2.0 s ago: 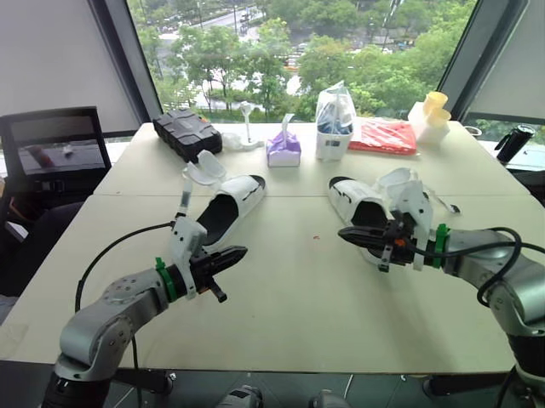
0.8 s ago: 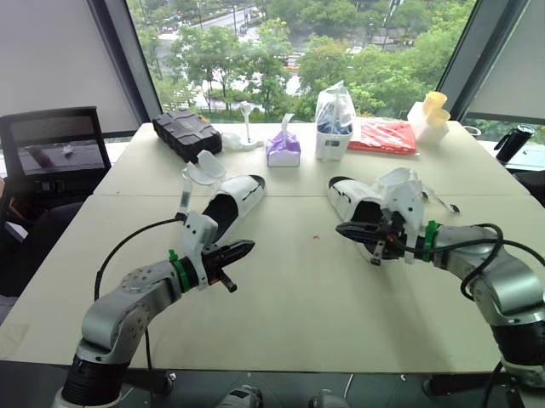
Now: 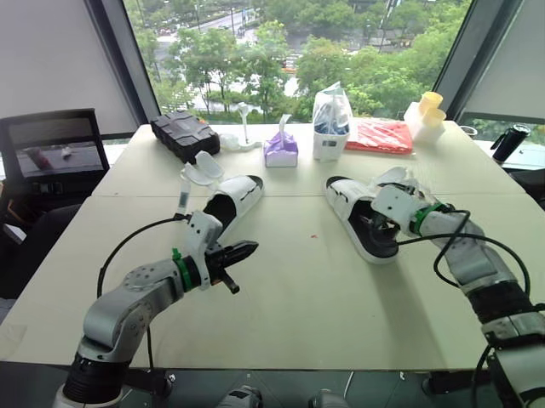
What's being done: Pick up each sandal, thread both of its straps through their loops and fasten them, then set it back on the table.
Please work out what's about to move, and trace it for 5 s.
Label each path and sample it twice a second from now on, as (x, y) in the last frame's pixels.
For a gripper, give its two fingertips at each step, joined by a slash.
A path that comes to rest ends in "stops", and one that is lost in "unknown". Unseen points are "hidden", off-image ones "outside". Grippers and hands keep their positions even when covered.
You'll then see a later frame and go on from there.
white sandal with black sole: (364, 216) (356, 214) (353, 213) (338, 232) (323, 250) (308, 269) (308, 269) (312, 271) (317, 274) (322, 277) (324, 278)
left gripper: (259, 244)/(256, 242) (261, 245)/(258, 243) (258, 247)/(255, 246) (254, 243)/(252, 241) (251, 239)/(248, 237) (247, 235)/(244, 233) (253, 265)/(251, 263) (260, 274)/(258, 274) (267, 278)/(266, 281) (274, 281)/(273, 287) (276, 283)/(275, 289)
right gripper: (359, 220)/(368, 212) (344, 216)/(354, 196) (337, 207)/(347, 194) (321, 225)/(329, 218) (304, 244)/(311, 243) (288, 263)/(293, 267) (299, 271)/(295, 244) (308, 273)/(298, 239) (316, 273)/(300, 240) (324, 274)/(303, 241) (326, 248)/(324, 218)

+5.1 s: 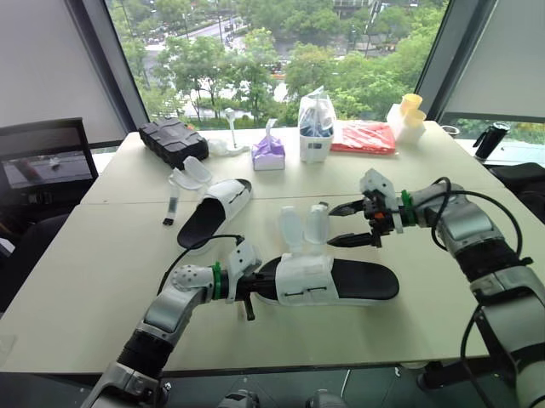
right gripper: (327, 243)/(328, 213) (310, 230)/(324, 217) (298, 210)/(307, 204) (289, 191)/(293, 191) (292, 183)/(295, 183) (290, 222)/(294, 220) (309, 238)/(314, 224) (328, 255)/(333, 227) (348, 271)/(353, 231) (344, 298)/(348, 263) (325, 322)/(329, 300)

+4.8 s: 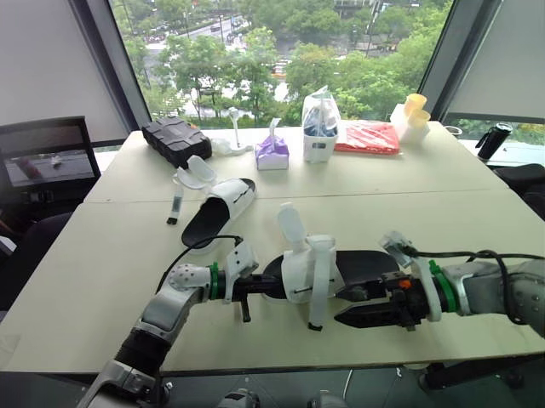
right gripper: (334, 318)/(335, 295) (312, 328)/(321, 309) (322, 323)/(329, 303) (311, 315)/(315, 307) (308, 297)/(312, 295) (311, 273)/(315, 271) (314, 254)/(318, 253) (318, 256)/(321, 255) (317, 259)/(320, 258) (317, 267)/(320, 266) (322, 286)/(325, 284)

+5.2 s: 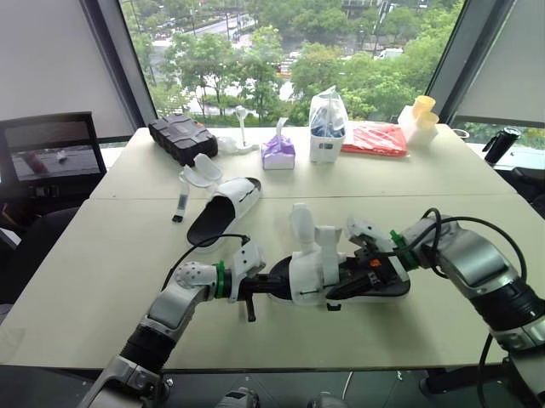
right gripper: (325, 297)/(329, 293) (358, 294)/(356, 263) (353, 327)/(357, 296) (340, 324)/(343, 305) (326, 321)/(329, 314) (330, 352)/(333, 348) (340, 385)/(343, 380) (329, 331)/(332, 327) (315, 271)/(320, 267) (316, 261)/(328, 248) (317, 252)/(332, 237)

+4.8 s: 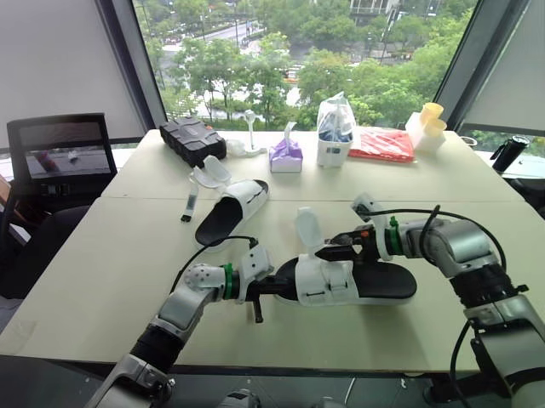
right gripper: (314, 253)/(329, 241) (322, 249)/(337, 231) (322, 239)/(336, 222) (312, 220)/(318, 215) (298, 230)/(307, 225) (278, 224)/(284, 221) (267, 218)/(270, 217) (271, 208)/(274, 207) (280, 243)/(282, 241) (280, 282)/(281, 274) (307, 306)/(304, 279)

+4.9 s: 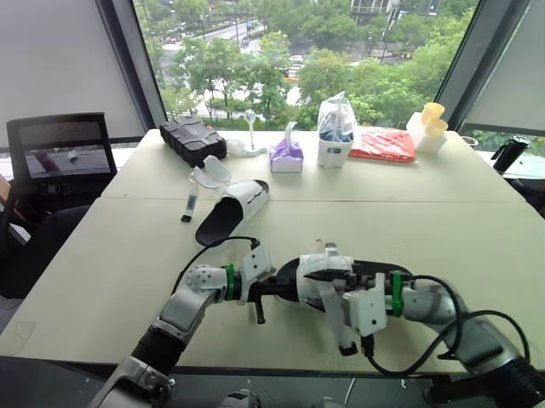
right gripper: (307, 303)/(303, 275) (307, 315)/(306, 295) (306, 327)/(308, 315) (306, 338)/(311, 335) (304, 310)/(308, 308) (302, 286)/(305, 284) (298, 280)/(301, 278) (299, 274)/(302, 272) (302, 272)/(305, 270) (299, 279)/(302, 277) (297, 276)/(301, 274)

